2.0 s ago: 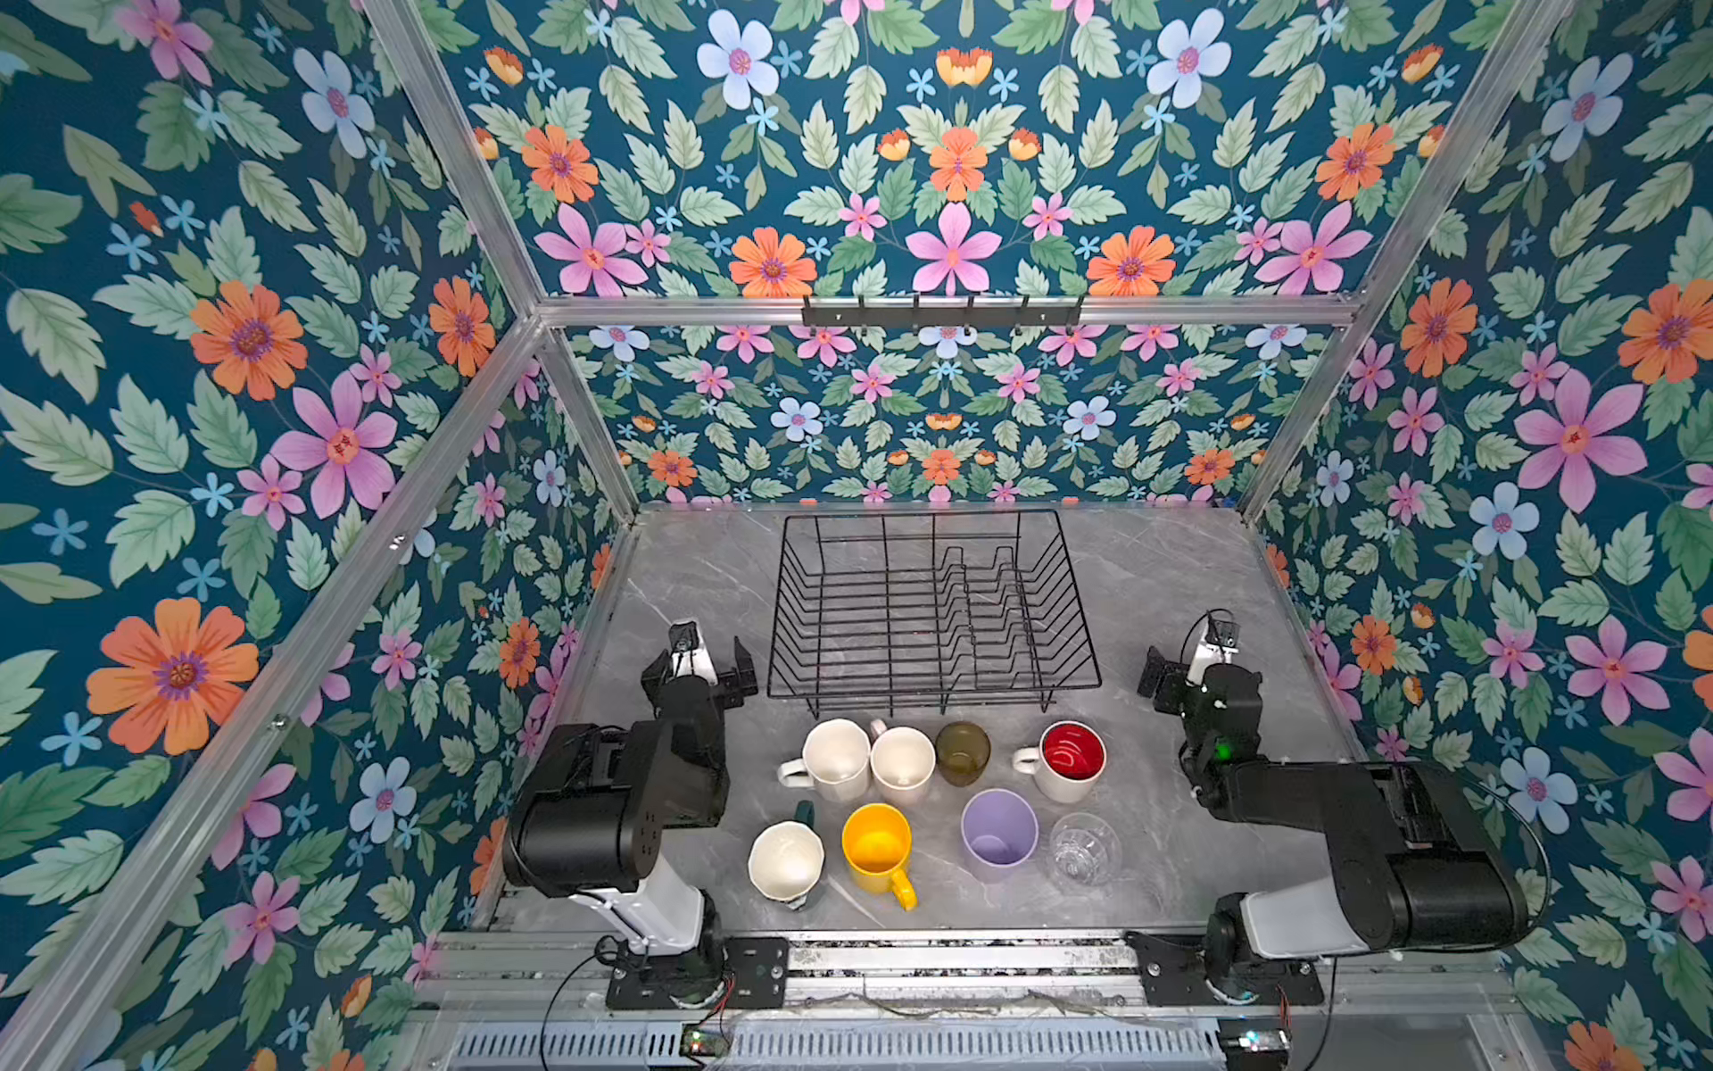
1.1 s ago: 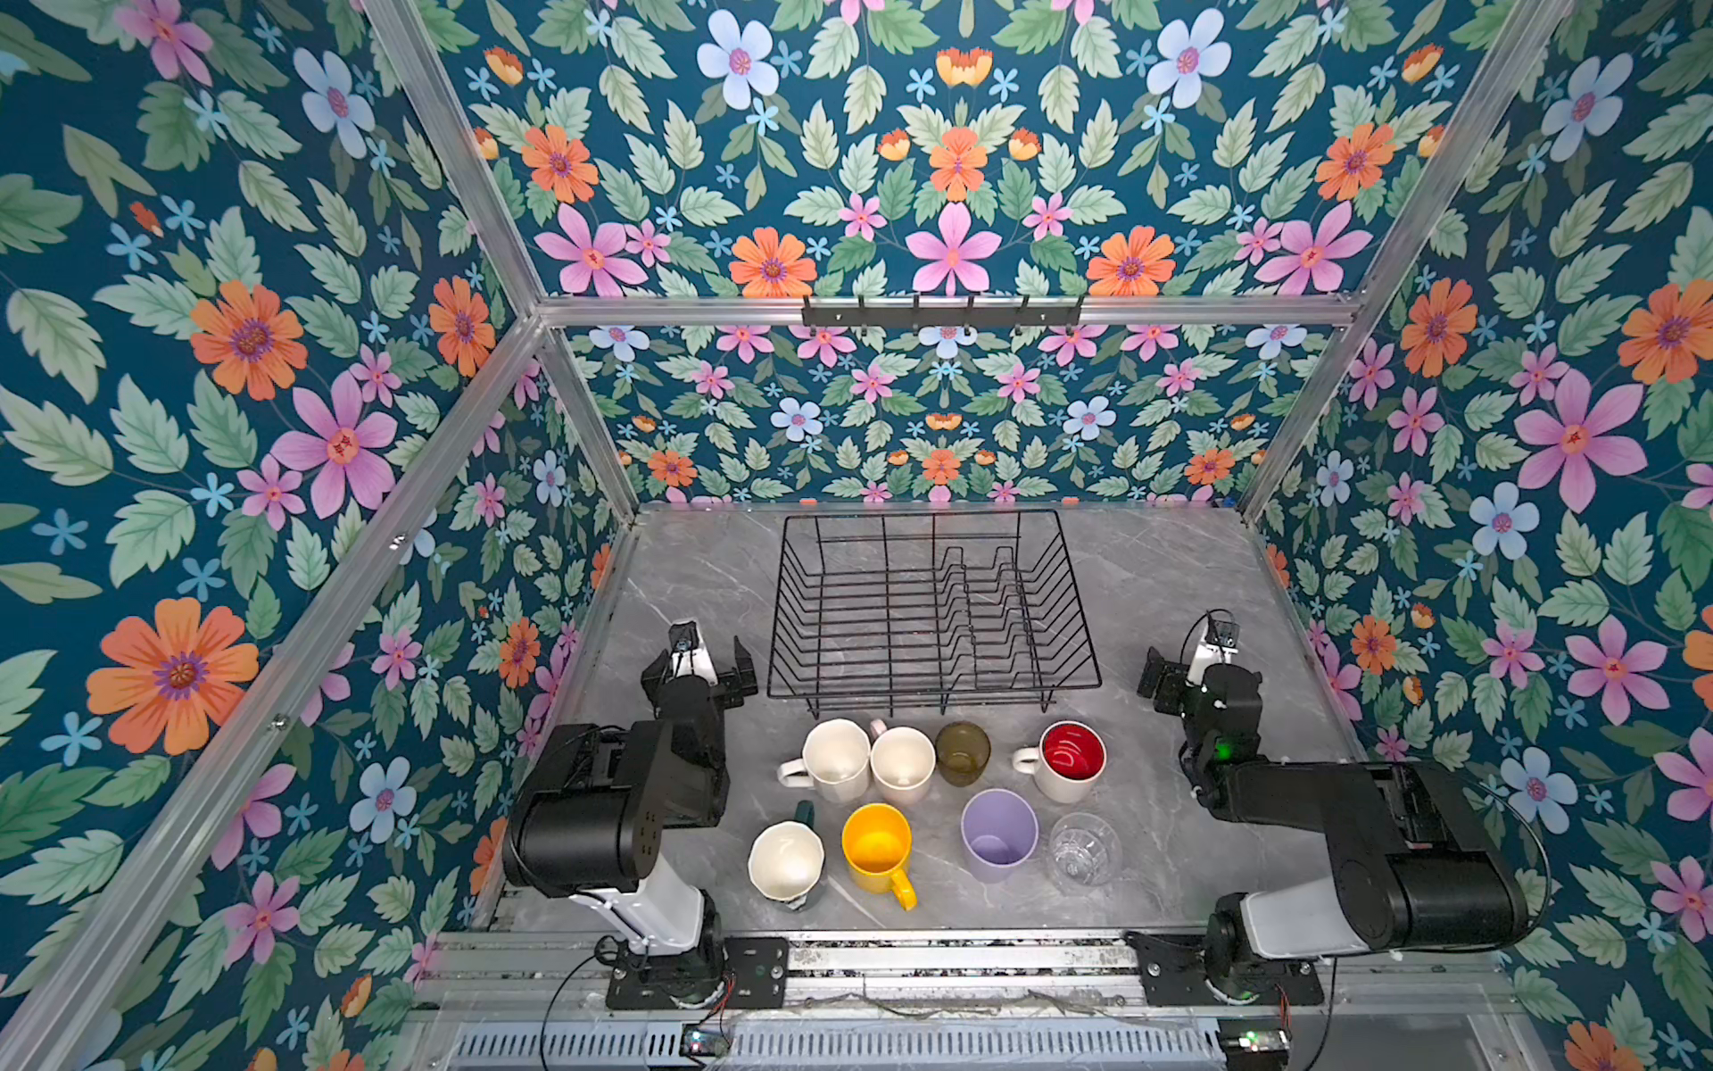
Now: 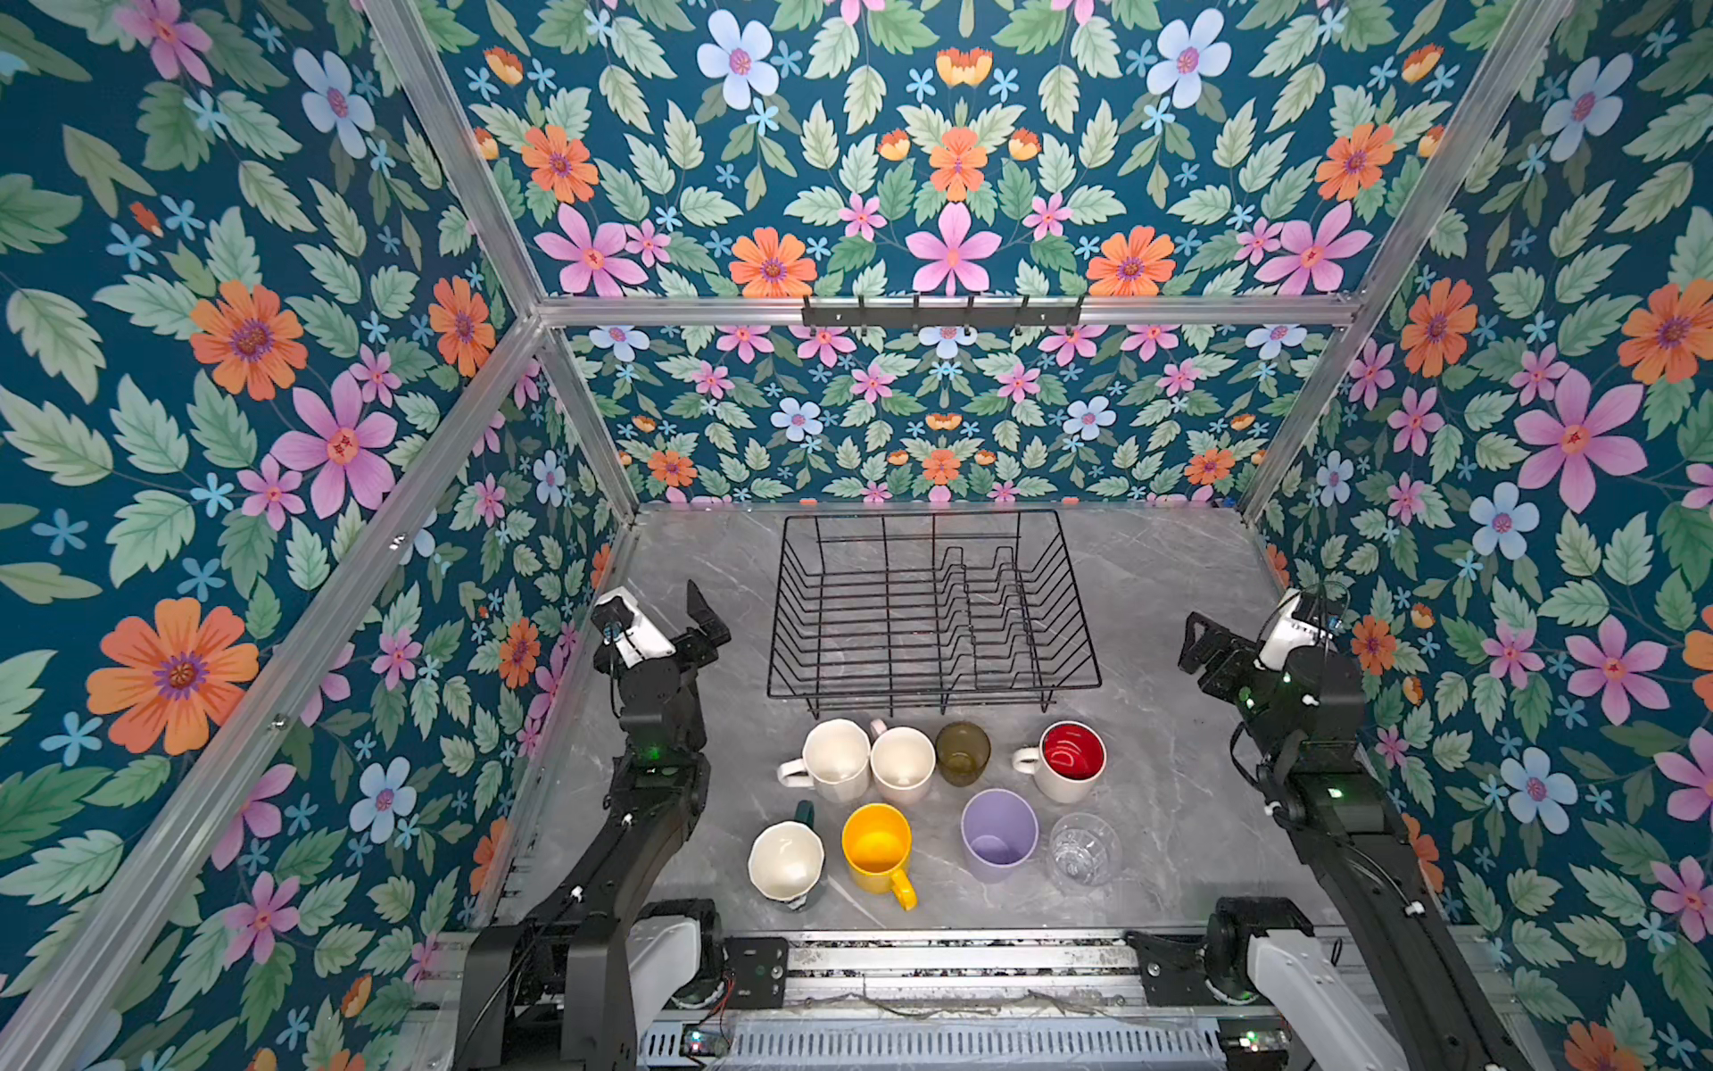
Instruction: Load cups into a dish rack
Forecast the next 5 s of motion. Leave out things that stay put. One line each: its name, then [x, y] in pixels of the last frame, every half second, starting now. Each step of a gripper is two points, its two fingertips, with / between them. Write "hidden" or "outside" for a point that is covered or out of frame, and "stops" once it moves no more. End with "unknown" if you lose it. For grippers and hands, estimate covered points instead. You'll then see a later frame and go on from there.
white mug with red interior: [1065, 760] [1065, 760] [1065, 760] [1065, 760] [1071, 754] [1085, 734] [1128, 667] [1106, 597] [1012, 555] [954, 563] [923, 579]
robot's left gripper: [622, 616]/[689, 585] [652, 579]/[714, 555] [653, 578]/[717, 556] [653, 579]/[717, 558] [653, 580]/[717, 559] [654, 580]/[717, 558] [664, 573]/[725, 554] [698, 561]/[755, 558] [810, 550]/[855, 591] [867, 553]/[896, 615] [877, 561]/[901, 631]
robot's right gripper: [1190, 616]/[1252, 643] [1133, 697]/[1182, 712] [1096, 747]/[1140, 759] [1079, 748]/[1114, 754] [1089, 751]/[1100, 753] [1118, 749]/[1123, 750] [1203, 726]/[1208, 729] [1131, 602]/[1134, 604] [1029, 552]/[1031, 554] [969, 569]/[970, 570] [938, 576]/[939, 577]

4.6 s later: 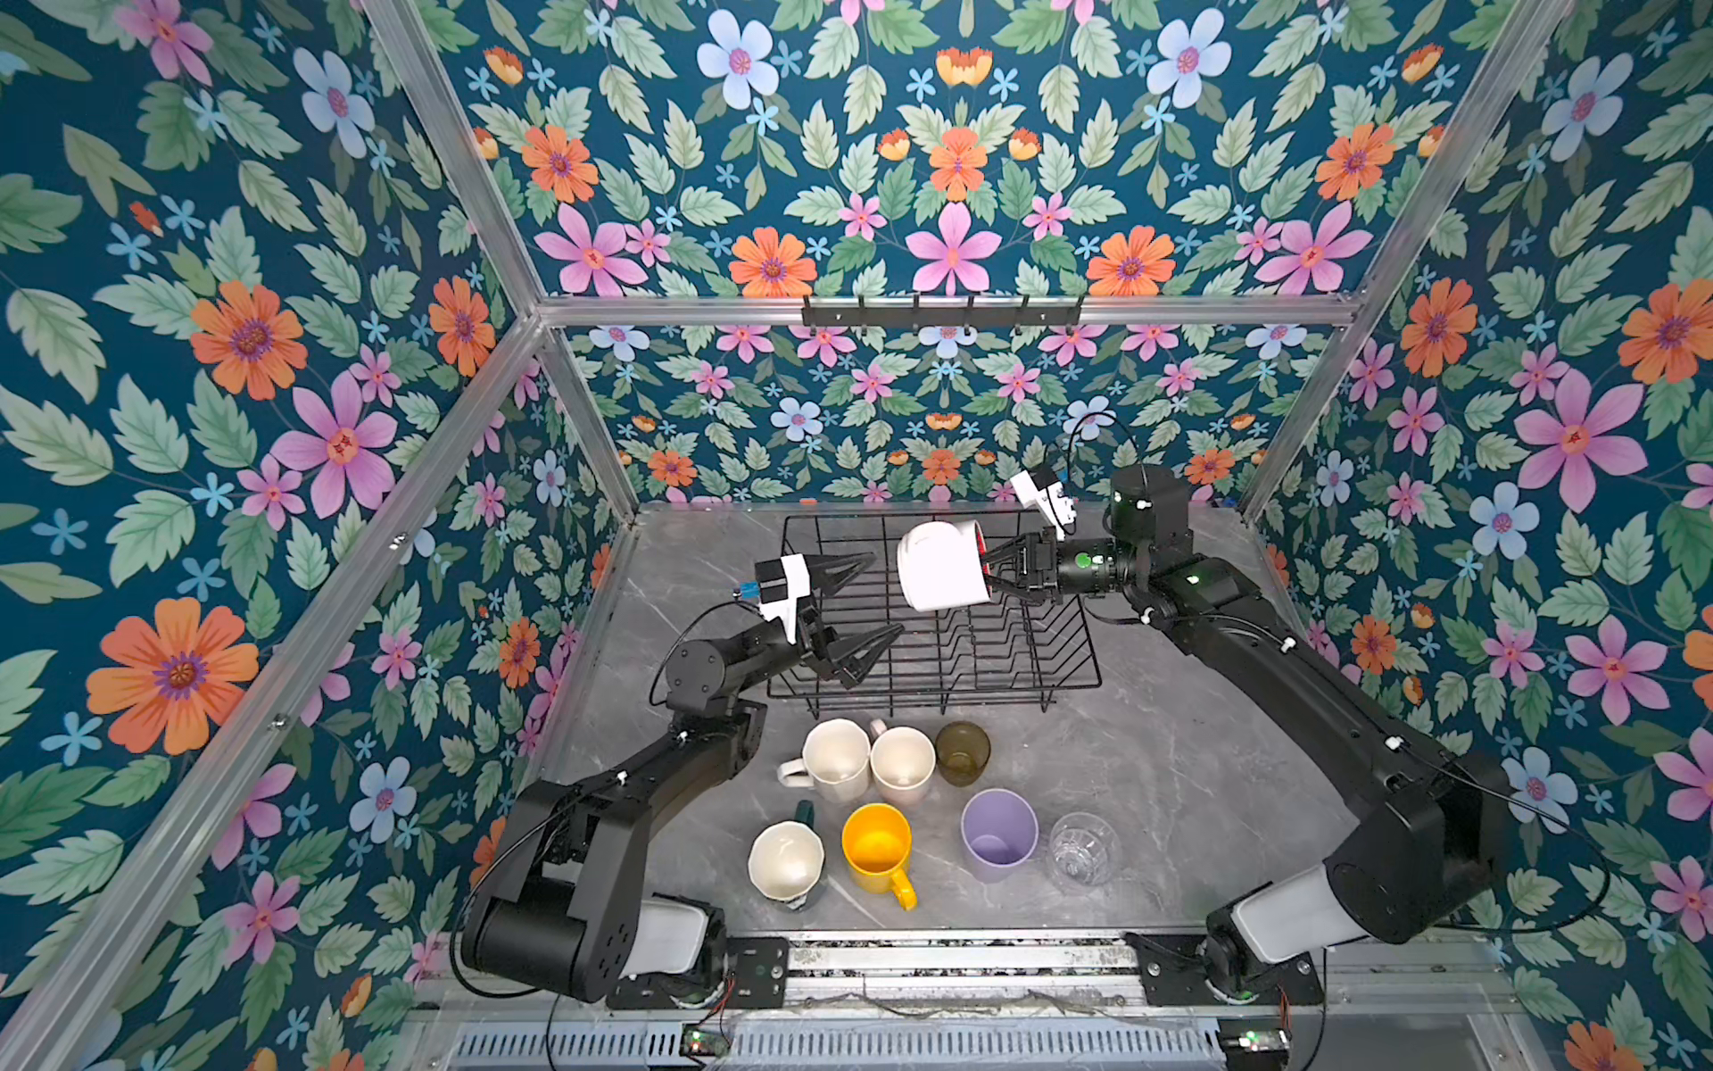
white mug with red interior: [942, 565] [918, 583] [893, 601] [879, 605] [873, 600] [873, 600] [867, 533] [858, 506] [853, 521] [848, 546] [844, 571]
robot's left gripper: [871, 556]/[898, 621] [876, 561]/[901, 631] [881, 565]/[901, 636] [887, 573]/[903, 638] [886, 567]/[901, 628] [884, 564]/[900, 625] [864, 508]/[898, 553] [839, 497]/[887, 504] [825, 530]/[878, 536] [819, 553]/[870, 562] [821, 569]/[869, 579]
robot's right gripper: [965, 568]/[966, 570] [932, 581]/[933, 582] [913, 600]/[914, 601] [898, 605]/[899, 606] [892, 599]/[893, 600] [898, 588]/[903, 594] [1014, 553]/[1042, 569] [1086, 579]/[1145, 591] [1079, 593]/[1139, 604] [1074, 610]/[1133, 620] [1066, 615]/[1123, 626]

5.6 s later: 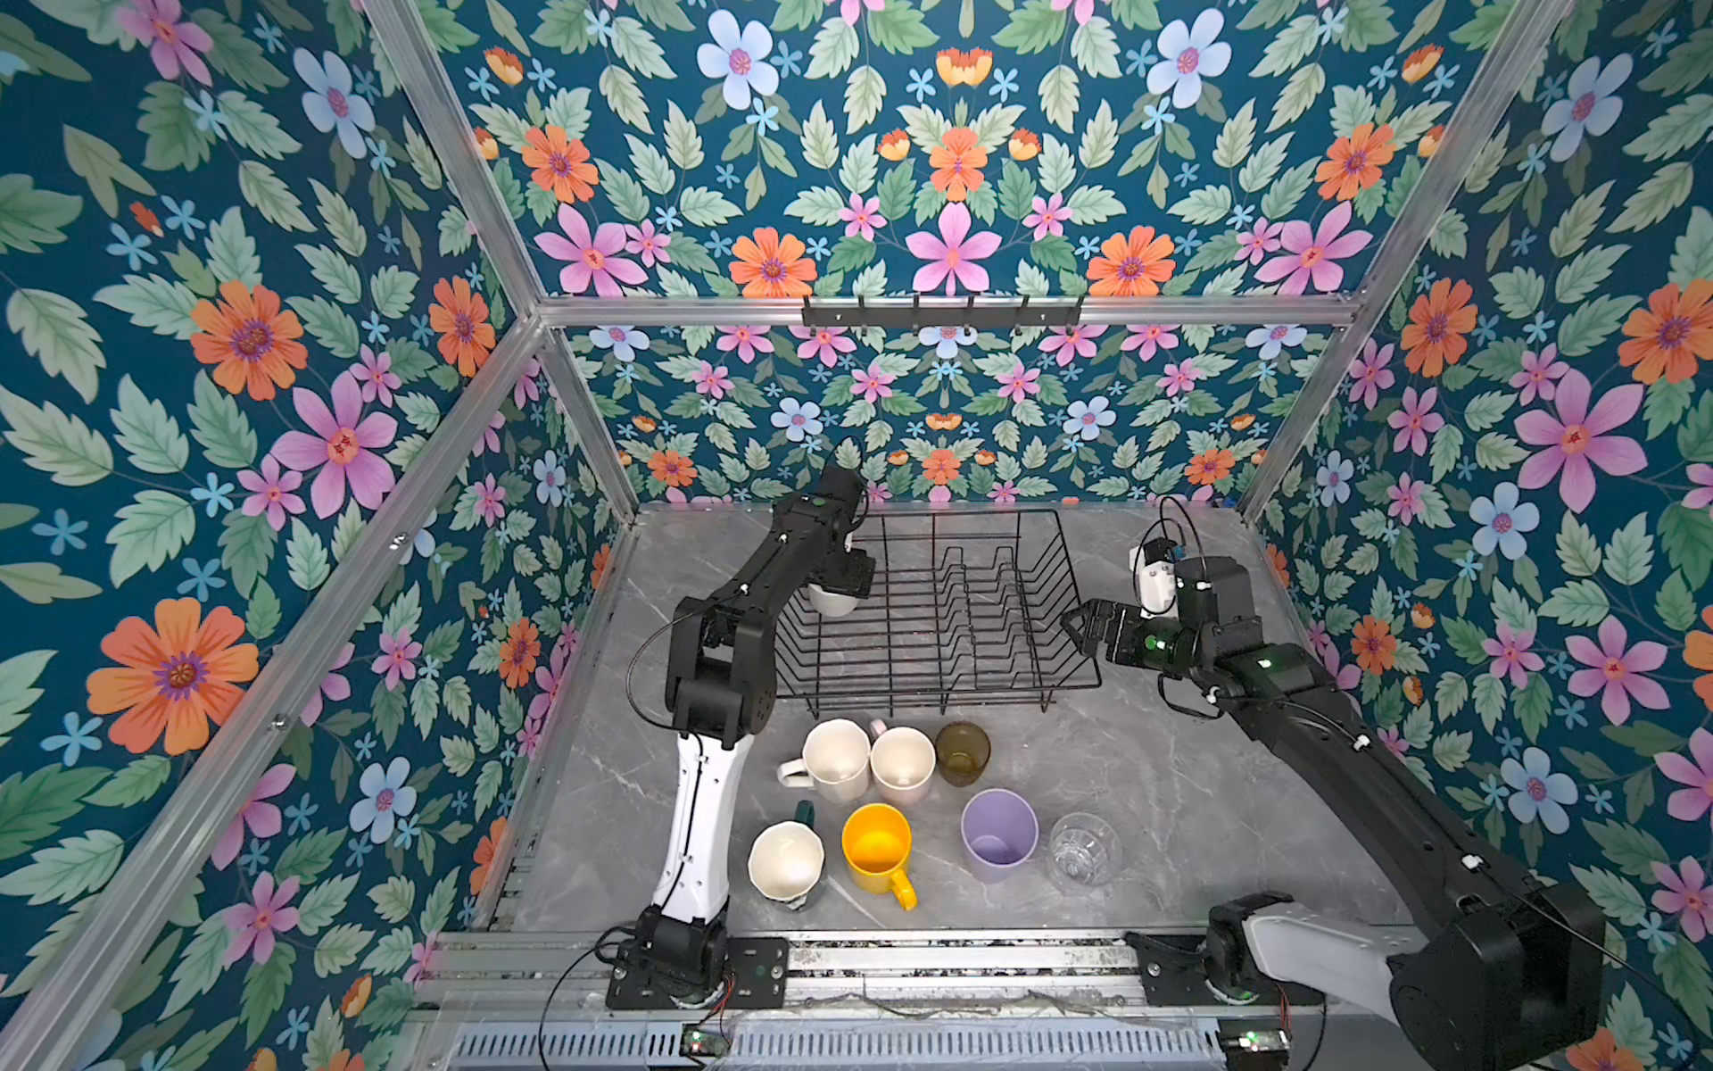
robot's left gripper: [813, 583]/[860, 591] [813, 581]/[860, 588] [808, 579]/[863, 587] [801, 556]/[860, 562] [747, 604]/[812, 603] [730, 740]/[776, 732] [748, 796]/[781, 788] [741, 834]/[772, 828] [752, 850]/[781, 847] [758, 852]/[784, 849] [770, 850]/[784, 849]

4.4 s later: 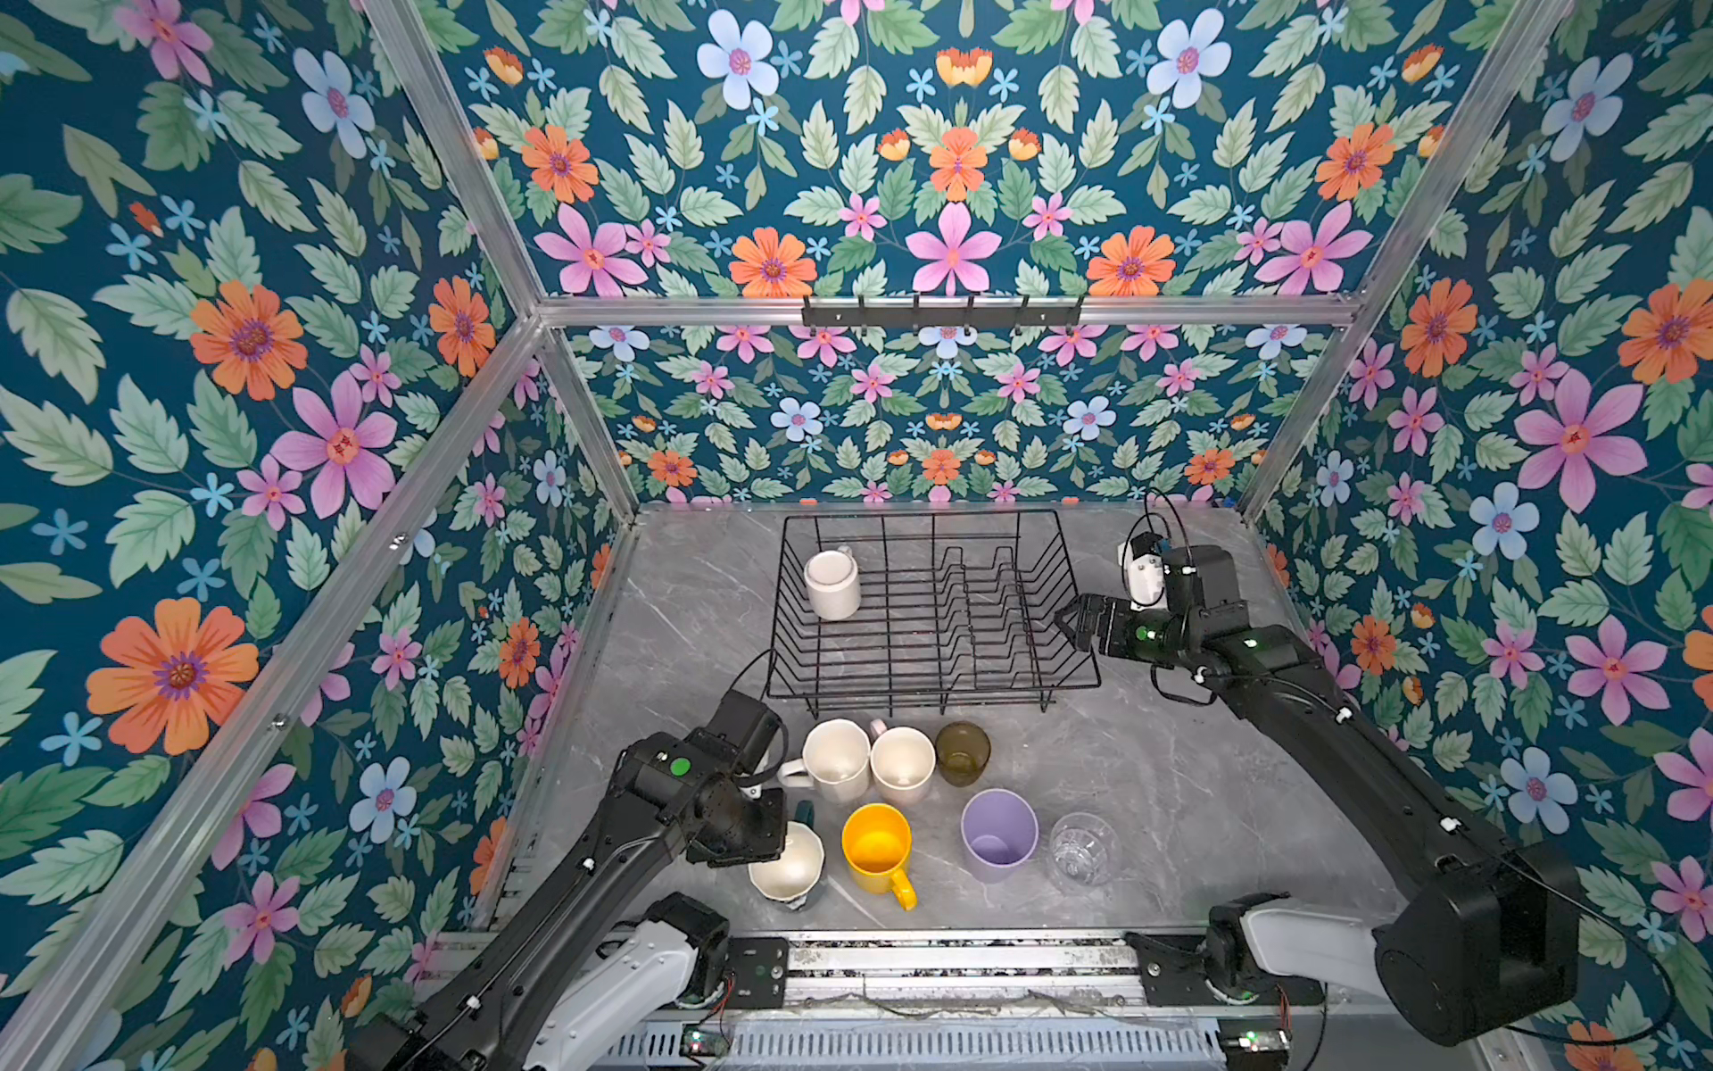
green mug with white interior: [787, 859] [795, 846] [803, 833] [817, 769] [832, 706] [846, 643] [899, 594] [921, 579] [937, 590] stops
robot's left gripper: [757, 852]/[783, 849] [768, 850]/[786, 848] [774, 841]/[778, 841] [766, 815]/[771, 814] [743, 727]/[748, 727] [816, 634]/[820, 636] [883, 571]/[886, 573] [894, 565]/[896, 567] [909, 571]/[910, 573] stops
robot's right gripper: [1056, 617]/[1111, 627] [1056, 619]/[1111, 629] [1054, 617]/[1110, 628] [1052, 614]/[1106, 624] [1055, 609]/[1109, 618] [1041, 598]/[1079, 601] [1021, 592]/[1031, 585] [1016, 575]/[1021, 561] [1000, 569]/[1001, 555] [969, 583]/[966, 566] [955, 594]/[949, 576]

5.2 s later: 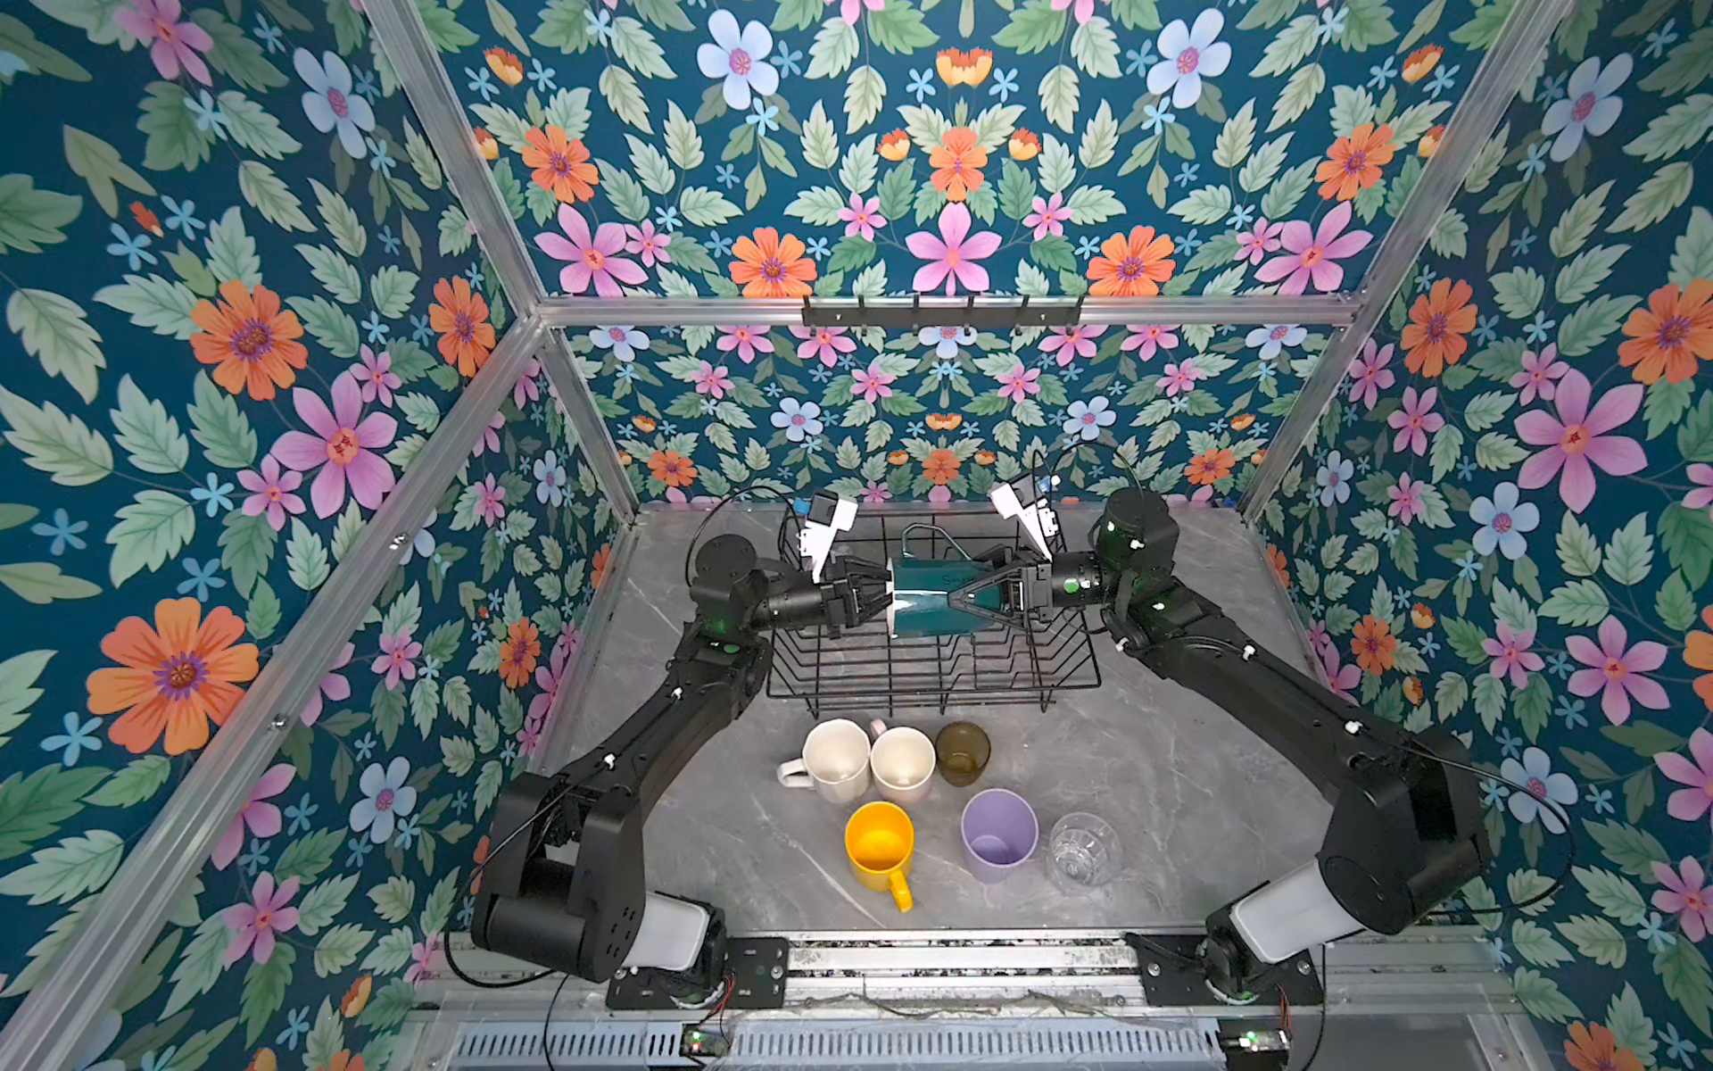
green mug with white interior: [939, 597] [939, 596] [939, 595] [940, 594] [941, 589] [944, 585] [954, 583] [976, 577] [981, 571] [950, 567] [930, 570]
robot's left gripper: [915, 576]/[915, 578] [917, 578]/[918, 580] [917, 576]/[918, 577] [917, 574]/[917, 576] [917, 571]/[917, 572] [916, 562]/[918, 575] [908, 555]/[915, 576] [872, 541]/[890, 564] [770, 542]/[827, 553] [708, 580]/[779, 578] [668, 600]/[745, 591]
robot's right gripper: [951, 596]/[943, 578] [941, 601]/[931, 583] [938, 601]/[930, 586] [938, 599]/[928, 584] [939, 590]/[932, 578] [941, 586]/[937, 578] [949, 583]/[946, 574] [972, 577]/[977, 566] [971, 573]/[1005, 564] [940, 568]/[984, 556] [914, 568]/[958, 553]

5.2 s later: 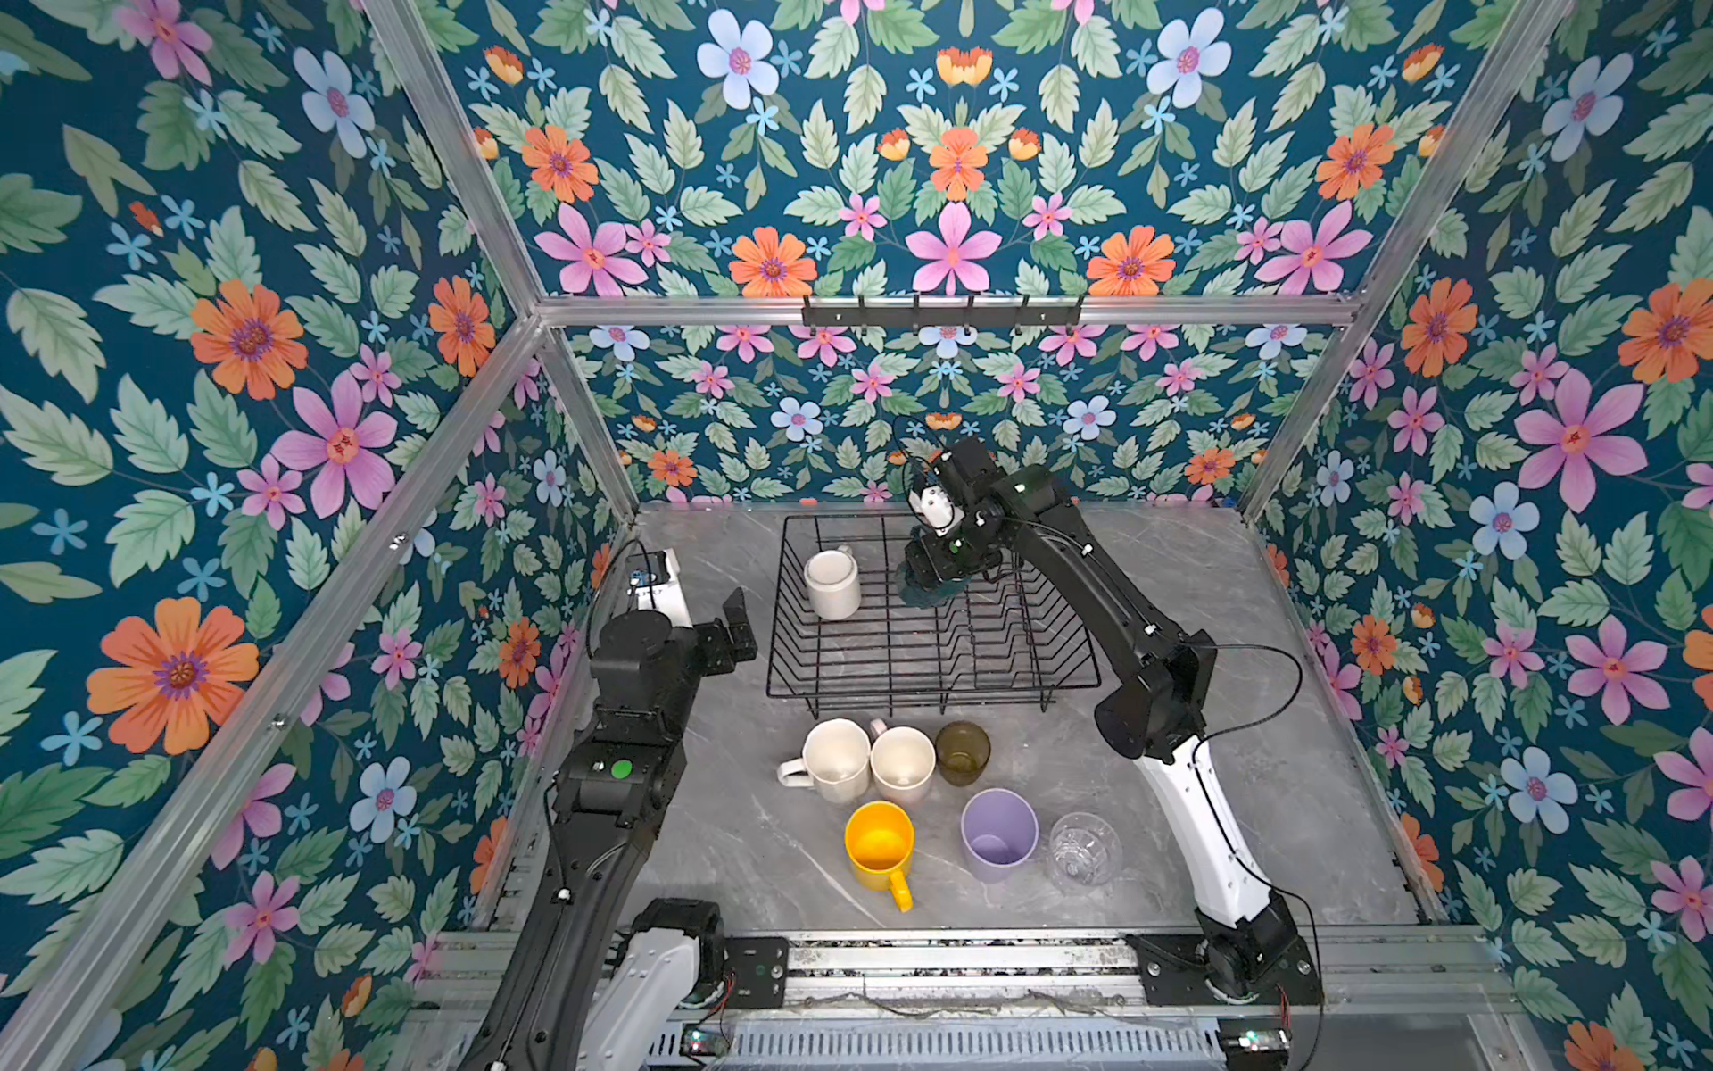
green mug with white interior: [929, 573] [939, 570] [1001, 557] [1014, 560] [1014, 561] [1012, 568] stops
robot's right gripper: [911, 580]/[954, 564] [919, 582]/[963, 562] [984, 561]/[1031, 542] [1000, 563]/[1046, 546] [995, 568]/[1039, 552] [993, 576]/[1036, 560] [991, 576]/[1037, 560] [986, 566]/[1034, 553] [996, 561]/[1040, 551] stops

